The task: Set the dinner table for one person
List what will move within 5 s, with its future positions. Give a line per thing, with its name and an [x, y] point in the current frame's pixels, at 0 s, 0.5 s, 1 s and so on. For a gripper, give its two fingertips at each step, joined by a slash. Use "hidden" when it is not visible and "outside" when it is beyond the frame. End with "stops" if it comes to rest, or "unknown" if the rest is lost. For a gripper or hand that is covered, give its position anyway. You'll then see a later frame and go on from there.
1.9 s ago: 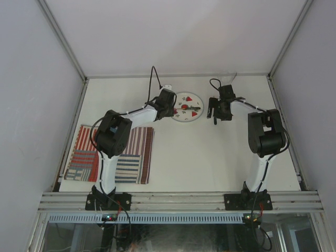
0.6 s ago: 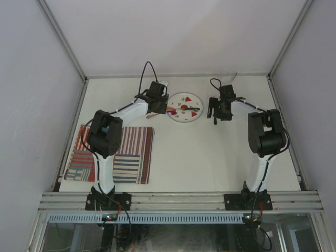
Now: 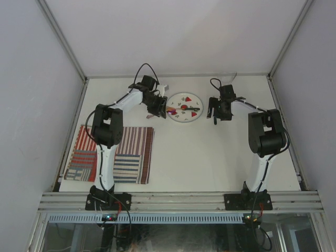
iridescent pink spoon: [161, 113] [161, 113] [161, 113] [161, 113] [160, 112] [159, 112] [155, 111] [149, 110] [146, 110] stops
robot's left gripper: [161, 116]/[166, 117] [159, 120]/[164, 121] [158, 106]/[163, 109] [157, 113]/[162, 115] [157, 114]/[162, 116] [160, 114]/[160, 114] [156, 112]/[156, 112] [150, 113]/[150, 113] [147, 112]/[147, 112] [146, 113]/[146, 113] [145, 110]/[147, 111]

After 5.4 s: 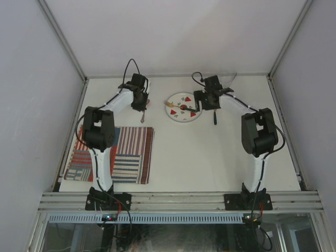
gold fork with dark handle: [181, 107] [181, 107] [182, 105] [187, 104] [198, 104] [210, 105] [215, 105] stops
robot's left gripper: [141, 110]/[143, 111] [137, 110]/[139, 110] [137, 111]/[139, 111] [138, 110]/[139, 110] [144, 112]/[146, 112] [149, 114]/[150, 114] [153, 120]/[155, 120] [145, 118]/[148, 118] [126, 125]/[144, 123] [147, 108]/[163, 106] [162, 86]/[178, 82]
robot's right gripper: [196, 111]/[210, 109] [183, 109]/[193, 101] [186, 113]/[194, 107] [190, 110]/[191, 110] [203, 106]/[203, 106] [215, 111]/[215, 110] [217, 112]/[217, 112] [215, 112]/[220, 111] [213, 112]/[227, 109] [206, 93]/[224, 92] [206, 91]/[222, 92]

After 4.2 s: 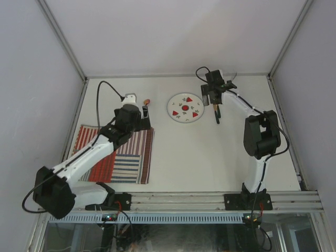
watermelon-pattern plate: [185, 108] [185, 108] [185, 108] [185, 108] [185, 108] [185, 108] [188, 107] [185, 106] [180, 109] [174, 115] [171, 119]
robot's left gripper: [130, 122]/[147, 120] [156, 96]/[172, 93] [160, 102]/[175, 98] [164, 106]/[176, 104] [166, 109]/[177, 107] [165, 114]/[175, 112] [171, 110]/[171, 110] [169, 109]/[169, 109] [164, 113]/[164, 113] [157, 120]/[157, 120] [153, 124]/[153, 124]
robot's right gripper: [211, 103]/[228, 100] [203, 91]/[221, 91] [201, 103]/[217, 103] [196, 107]/[210, 108] [196, 111]/[209, 112] [196, 113]/[208, 113] [198, 112]/[206, 112] [203, 110]/[203, 110] [197, 113]/[198, 113] [192, 118]/[192, 117] [188, 120]/[189, 120]

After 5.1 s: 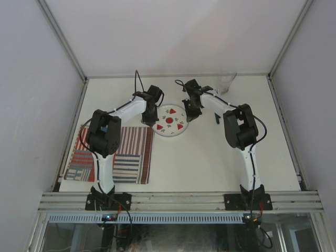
watermelon-pattern plate: [170, 120] [165, 126] [168, 126] [179, 121] stops
robot's left gripper: [152, 126]/[152, 126] [156, 124]/[156, 124] [152, 129]/[152, 129] [144, 137]/[144, 137] [147, 146]/[147, 146] [150, 143]/[150, 143] [156, 136]/[156, 136] [145, 145]/[145, 145] [146, 147]/[146, 147] stops
robot's right gripper: [188, 121]/[188, 121] [183, 126]/[183, 126] [186, 124]/[186, 124] [200, 118]/[200, 118] [196, 119]/[196, 119] stops

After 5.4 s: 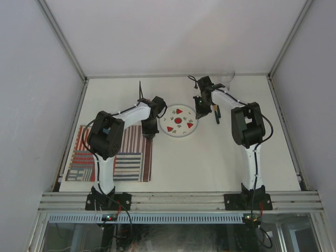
watermelon-pattern plate: [178, 121] [178, 121] [178, 121] [179, 120] [178, 121] [178, 121] [178, 121] [178, 120] [178, 120] [174, 122] [171, 124]
robot's left gripper: [150, 140]/[150, 140] [158, 128]/[158, 128] [158, 127]/[160, 127] [159, 126]/[161, 126] [165, 120]/[167, 120] [160, 122]/[167, 120] [157, 126]/[164, 125] [161, 123]/[162, 123] [161, 122]/[161, 122] [157, 123]/[157, 123] [153, 126]/[153, 126]
robot's right gripper: [197, 118]/[197, 118] [196, 118]/[197, 118] [196, 118]/[197, 118] [194, 120]/[198, 119] [193, 120]/[197, 120] [193, 121]/[197, 120] [193, 121]/[197, 120] [194, 121]/[196, 120] [194, 121]/[196, 120] [191, 122]/[193, 122] [188, 123]/[190, 123]

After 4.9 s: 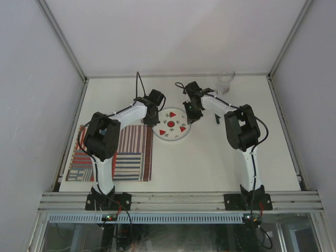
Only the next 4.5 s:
watermelon-pattern plate: [171, 124] [170, 124] [171, 124] [172, 123] [170, 124] [168, 125] [164, 131] [160, 135] [154, 139] [140, 148]
robot's left gripper: [153, 126]/[153, 126] [152, 127]/[156, 127] [155, 124]/[155, 124] [154, 123]/[154, 123] [153, 125]/[153, 125] [150, 125]/[150, 125] [146, 134]/[146, 134] [142, 137]/[142, 137] [136, 143]/[136, 143] [138, 143]/[138, 143]
robot's right gripper: [188, 123]/[190, 123] [188, 124]/[189, 124] [190, 124]/[190, 124] [190, 124]/[190, 124] [189, 124]/[189, 124] [186, 126]/[187, 126] [183, 129]/[183, 129] [179, 131]/[179, 131] [173, 136]/[173, 136] [158, 137]/[158, 136]

